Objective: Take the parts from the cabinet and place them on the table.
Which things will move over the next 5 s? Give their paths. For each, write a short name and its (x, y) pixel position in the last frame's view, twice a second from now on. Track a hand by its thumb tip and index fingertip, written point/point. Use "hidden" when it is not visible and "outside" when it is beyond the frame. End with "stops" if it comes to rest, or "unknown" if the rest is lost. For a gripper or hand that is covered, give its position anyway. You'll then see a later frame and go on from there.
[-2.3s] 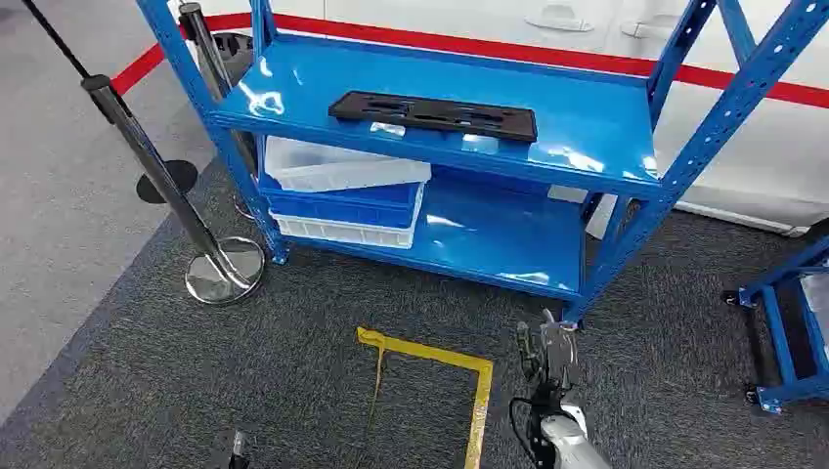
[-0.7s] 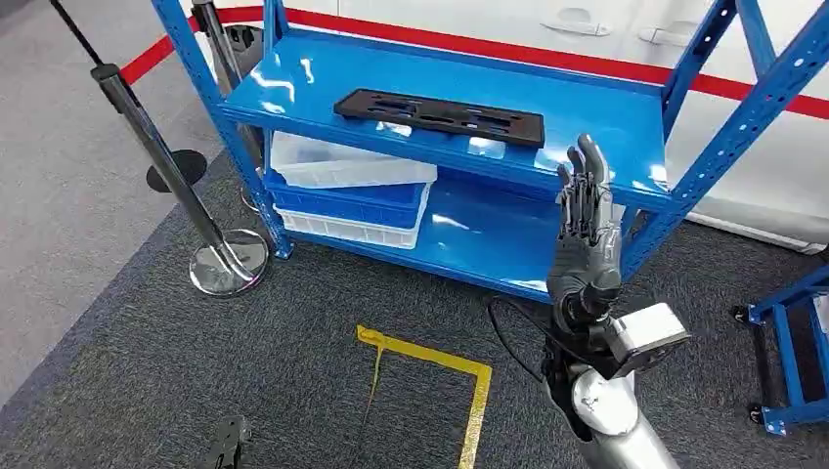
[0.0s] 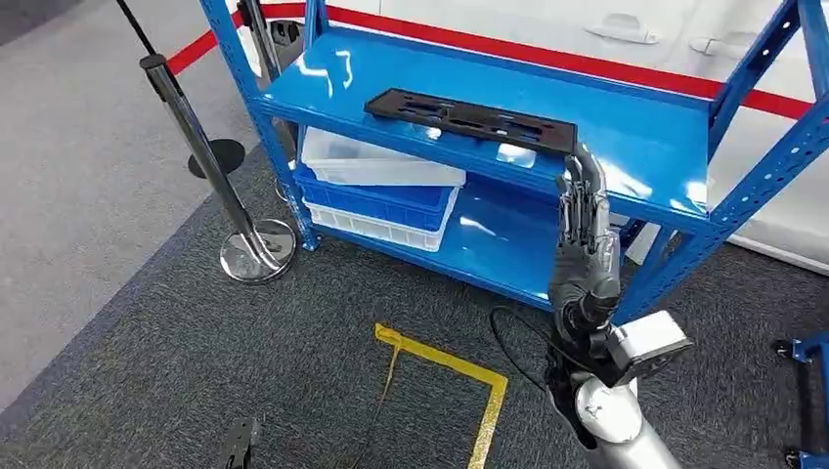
black plastic slotted bracket: (471, 120) (478, 124) (484, 128) (506, 142) (509, 160) (528, 190) (529, 209) (507, 216) (480, 219) (446, 216) (411, 212)
right robot hand: (605, 288)/(579, 145) (601, 291)/(575, 148) (598, 295)/(571, 151) (602, 294)/(566, 152) (610, 290)/(567, 153) (611, 289)/(566, 154) (609, 290)/(562, 154) (607, 288)/(560, 154) (568, 282)/(528, 153) (474, 267)/(451, 148) (380, 252)/(375, 144)
left robot hand: (254, 437)/(244, 418) (256, 437)/(246, 418) (257, 438)/(248, 418) (254, 436)/(244, 417) (257, 437)/(248, 417) (258, 436)/(249, 415) (258, 435)/(248, 414) (260, 436)/(252, 415) (268, 436)/(260, 415) (284, 435)/(275, 414) (301, 434)/(291, 413)

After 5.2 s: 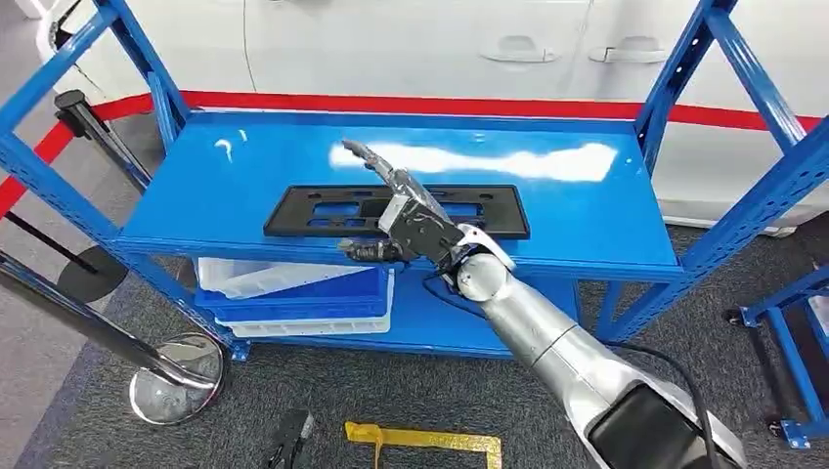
black plastic slotted bracket: (398, 211) (404, 214) (383, 215) (370, 217) (361, 220) (358, 222) (345, 224) (322, 206) (313, 154) (304, 102) (353, 99)
right robot hand: (342, 246)/(345, 143) (362, 262)/(361, 174) (396, 250)/(382, 204) (406, 244)/(391, 211) (409, 241)/(398, 213) (412, 240)/(400, 212) (404, 241)/(390, 211) (401, 230)/(388, 197) (420, 208)/(422, 177) (438, 185)/(456, 158) (500, 204)/(527, 173)
left robot hand: (307, 434)/(297, 412) (307, 440)/(299, 418) (311, 446)/(301, 426) (313, 447)/(303, 428) (314, 448)/(305, 429) (319, 449)/(310, 429) (319, 453)/(311, 433) (312, 451)/(303, 432) (306, 453)/(299, 434) (301, 455)/(294, 435) (303, 449)/(296, 429)

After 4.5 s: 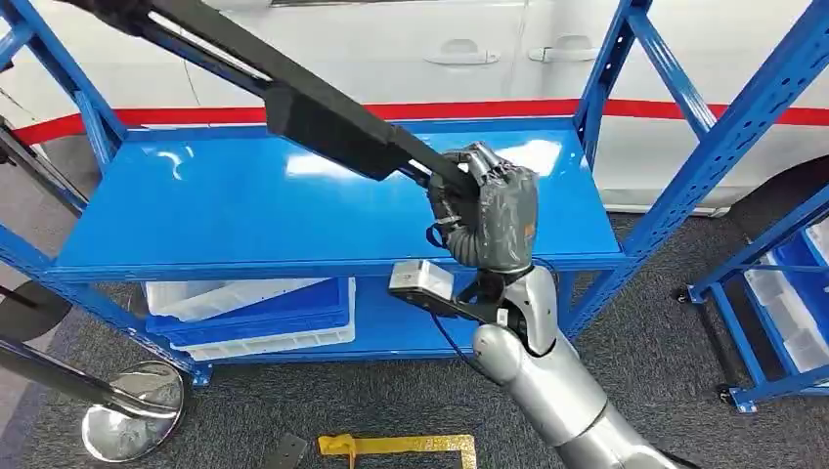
black plastic slotted bracket: (304, 102) (353, 99) (397, 79) (401, 73) (395, 71) (390, 69) (369, 71) (357, 76) (340, 83) (297, 94) (258, 107)
right robot hand: (438, 185)/(456, 158) (500, 204)/(527, 173) (523, 217)/(571, 183) (522, 218)/(574, 185) (518, 217)/(569, 183) (515, 214)/(566, 181) (502, 218)/(553, 183) (495, 220)/(545, 184) (482, 223)/(528, 185) (459, 235)/(499, 193) (432, 247)/(468, 201)
left robot hand: (301, 455)/(294, 435) (303, 449)/(296, 429) (300, 447)/(293, 426) (299, 448)/(293, 427) (298, 448)/(292, 428) (293, 448)/(286, 428) (291, 448)/(284, 428) (292, 451)/(287, 431) (292, 452)/(288, 431) (284, 460)/(280, 442) (285, 467)/(280, 453)

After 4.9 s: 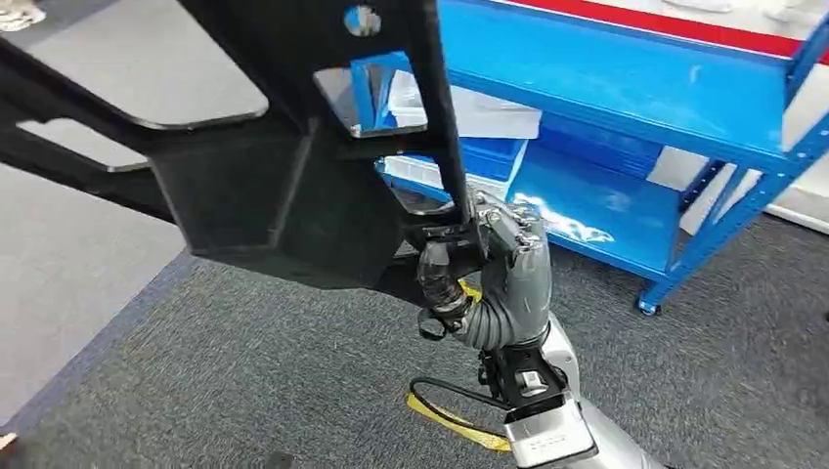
black plastic slotted bracket: (259, 106) (255, 108) (250, 106) (242, 98) (246, 101) (266, 104) (284, 113) (296, 117) (299, 112) (302, 106) (306, 108)
right robot hand: (434, 246)/(469, 201) (427, 249)/(462, 204) (423, 251)/(459, 203) (425, 250)/(460, 197) (433, 253)/(470, 203) (448, 257)/(487, 211) (454, 258)/(493, 215) (457, 258)/(497, 217) stops

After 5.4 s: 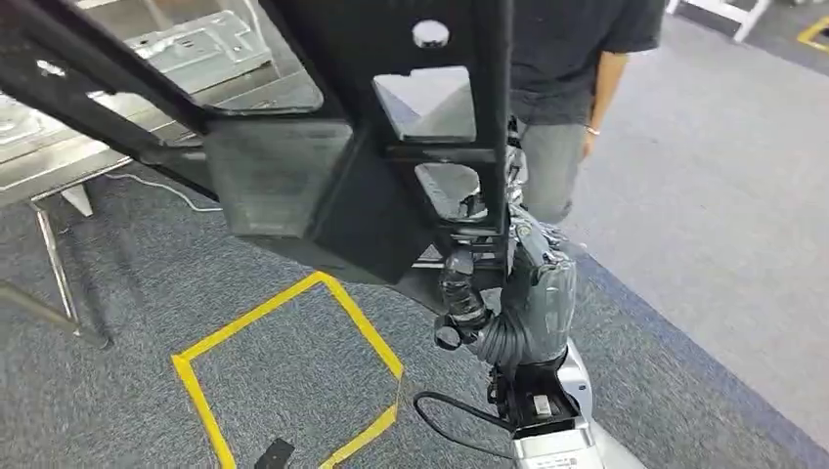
black plastic slotted bracket: (310, 109) (325, 115) (294, 130) (301, 131) (306, 128) (329, 123) (345, 123) (348, 127) (352, 131) (361, 133) (365, 130)
right robot hand: (459, 254)/(500, 215) (466, 258)/(512, 219) (455, 255)/(492, 214) (458, 255)/(495, 215) (459, 253)/(496, 214) (464, 252)/(506, 216) (470, 254)/(515, 219) (474, 256)/(519, 221) (477, 257)/(523, 222) stops
left robot hand: (286, 460)/(282, 440) (289, 459)/(285, 439) (291, 456)/(288, 437) (293, 454)/(289, 435) (293, 453)/(289, 434) (294, 453)/(290, 434) (297, 453)/(293, 434) (299, 453)/(296, 433) (301, 452)/(299, 433) stops

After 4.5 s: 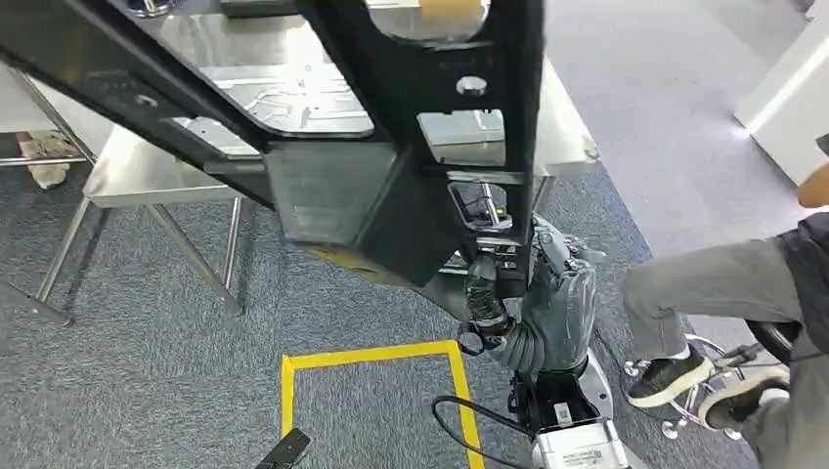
black plastic slotted bracket: (361, 133) (365, 130) (369, 131) (397, 117) (425, 102) (456, 89) (509, 98) (567, 124) (646, 137) (658, 142) (568, 166)
right robot hand: (482, 258)/(527, 223) (482, 258)/(527, 223) (484, 257)/(531, 224) (499, 250)/(549, 222) (513, 243)/(567, 220) (533, 232)/(586, 213) (593, 213)/(628, 192) (659, 206)/(683, 186) (726, 216)/(756, 201) (742, 216)/(769, 195) (665, 222)/(681, 195)

